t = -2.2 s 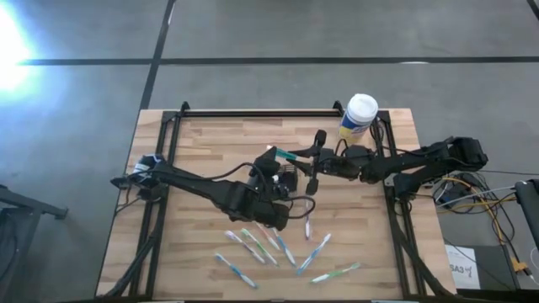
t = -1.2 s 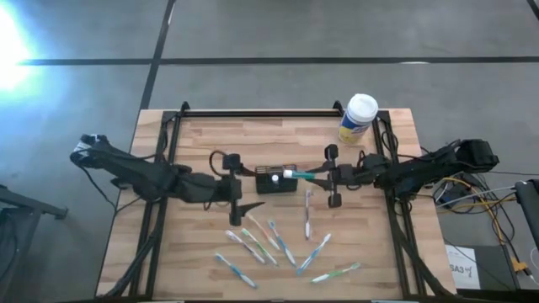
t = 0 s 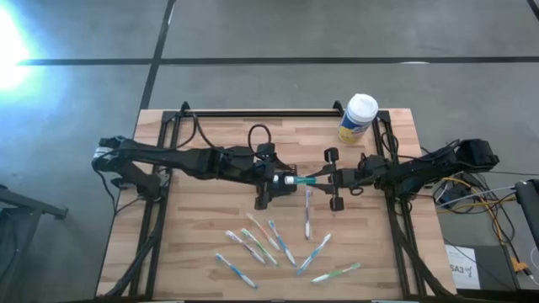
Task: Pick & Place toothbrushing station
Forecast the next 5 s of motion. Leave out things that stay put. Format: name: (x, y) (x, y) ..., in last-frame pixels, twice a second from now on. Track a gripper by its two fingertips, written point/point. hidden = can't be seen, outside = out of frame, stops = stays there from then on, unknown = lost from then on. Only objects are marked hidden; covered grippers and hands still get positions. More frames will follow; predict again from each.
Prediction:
robot's left gripper: (292, 168)/(291, 191) (293, 170)/(292, 186) (293, 176)/(292, 182) (286, 173)/(285, 180) (266, 167)/(266, 173) (272, 165)/(272, 171) (275, 169)/(273, 174) (281, 167)/(278, 172) (276, 167)/(272, 171) (278, 168)/(274, 172) (279, 173)/(275, 177)
robot's right gripper: (307, 183)/(306, 178) (307, 184)/(306, 178) (307, 183)/(306, 178) (307, 184)/(306, 174) (311, 180)/(311, 166) (326, 176)/(327, 163) (335, 173)/(335, 160) stops

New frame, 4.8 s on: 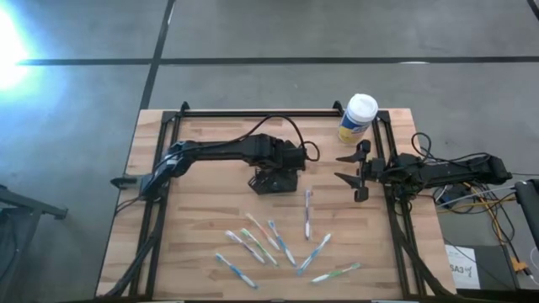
robot's left gripper: (279, 171)/(275, 175) (279, 175)/(275, 179) (282, 177)/(278, 181) (282, 178)/(278, 181) (284, 178)/(278, 183) (285, 176)/(280, 180) (274, 177)/(269, 183) (238, 163)/(238, 163) (226, 170)/(226, 170) (221, 168)/(221, 168) (220, 165)/(220, 165)
robot's right gripper: (334, 173)/(335, 160) (334, 173)/(335, 160) (334, 173)/(335, 160) (334, 173)/(335, 160) (334, 173)/(335, 160) (334, 173)/(335, 160) (334, 173)/(335, 161) (334, 173)/(335, 161) (336, 172)/(336, 159) (329, 176)/(329, 165) (324, 191)/(328, 183)

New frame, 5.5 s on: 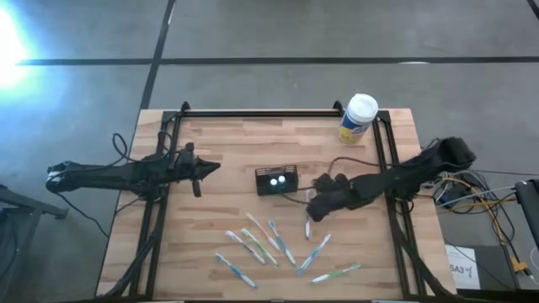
purple and white toothbrush: (307, 215) (307, 215) (310, 214) (318, 211) (300, 205) (285, 196) (277, 187) (275, 183) (275, 180) (274, 180) (258, 169)
robot's left gripper: (219, 164)/(219, 165) (219, 164)/(219, 165) (219, 165)/(219, 165) (219, 165)/(219, 165) (220, 169)/(220, 169) (231, 167)/(231, 174) (250, 169)/(248, 182) (270, 170)/(268, 183) (276, 173)/(274, 185) (273, 176)/(273, 177) (254, 165)/(254, 165)
robot's right gripper: (311, 201)/(318, 193) (303, 208)/(311, 201) (307, 208)/(314, 201) (309, 206)/(309, 205) (293, 206)/(293, 206) (281, 195)/(281, 195) (274, 187)/(274, 187) (273, 182)/(273, 182) (272, 181)/(272, 181) (272, 181)/(272, 181) (282, 188)/(282, 182)

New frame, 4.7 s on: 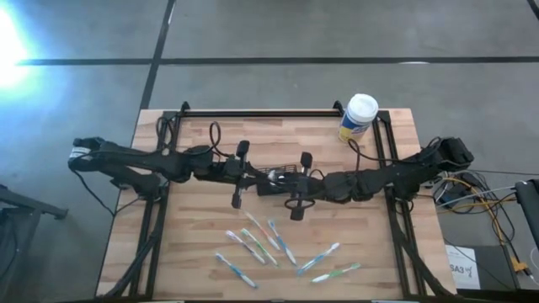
purple and white toothbrush: (274, 179) (248, 162) (250, 165) (258, 167) (259, 168) (258, 168) (258, 169) (260, 172) stops
robot's left gripper: (271, 176)/(271, 176) (244, 160)/(244, 160) (248, 163)/(248, 163) (259, 165)/(259, 165) (260, 165)/(260, 166) (258, 167)/(258, 167) (259, 164)/(259, 165) (262, 168)/(263, 169) (262, 167)/(262, 178) (249, 158)/(249, 175) (226, 171)/(225, 175)
robot's right gripper: (272, 183)/(273, 182) (295, 199)/(295, 193) (308, 200)/(308, 198) stops

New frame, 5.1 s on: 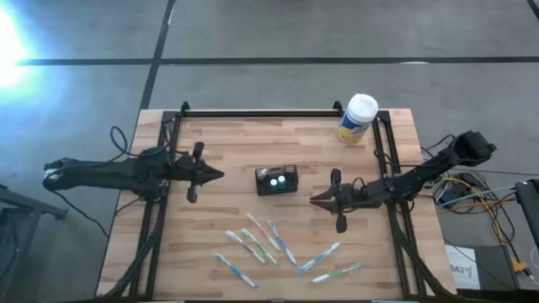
light blue and white toothbrush: (318, 258) (318, 258) (318, 258) (318, 258) (318, 258) (311, 241) (304, 224) (294, 205) (289, 192) (290, 187) (289, 186)
blue and white toothbrush: (282, 242) (282, 242) (282, 242) (282, 242) (282, 242) (269, 220) (255, 197) stops
robot's left gripper: (223, 173)/(223, 174) (220, 174)/(220, 174) (222, 176)/(222, 177) (222, 176)/(222, 177) (222, 174)/(222, 175) (226, 174)/(226, 175) (230, 173)/(230, 176) (249, 182)/(244, 195) (271, 190)/(265, 204) (286, 192)/(280, 206) (286, 186)/(284, 197)
robot's right gripper: (310, 202)/(309, 200) (320, 217)/(320, 216) (323, 246)/(322, 239) (329, 260)/(326, 248) (331, 254)/(329, 246) (327, 240)/(327, 240) (318, 218)/(318, 218) (304, 195)/(304, 195) (300, 181)/(300, 181) stops

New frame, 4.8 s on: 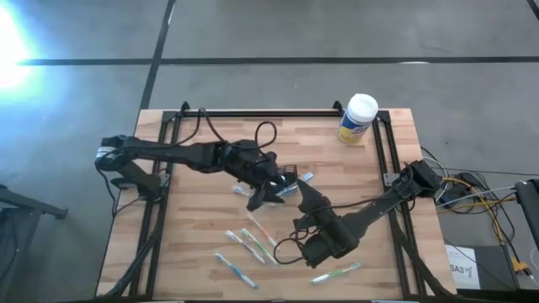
light blue and white toothbrush: (290, 187) (289, 185) (286, 182) (271, 176) (256, 170) (259, 165) (260, 161) (254, 164) (258, 168) (266, 169) (270, 169)
robot's left gripper: (288, 185)/(284, 200) (284, 190)/(284, 191) (282, 183)/(282, 185) (267, 174)/(267, 175) (251, 172)/(250, 174) (259, 164)/(259, 165) (260, 151)/(260, 153) (254, 153)/(254, 155) (259, 162)/(260, 163) (268, 162)/(269, 164) (272, 164)/(273, 165)
robot's right gripper: (299, 180)/(299, 180) (298, 179)/(297, 179) (302, 179)/(302, 177) (304, 188)/(306, 180) (283, 193)/(285, 178) (275, 181)/(276, 167) (264, 174)/(265, 162) (272, 172)/(274, 159) (273, 171)/(275, 157) (273, 171)/(275, 157) (273, 168)/(274, 161)

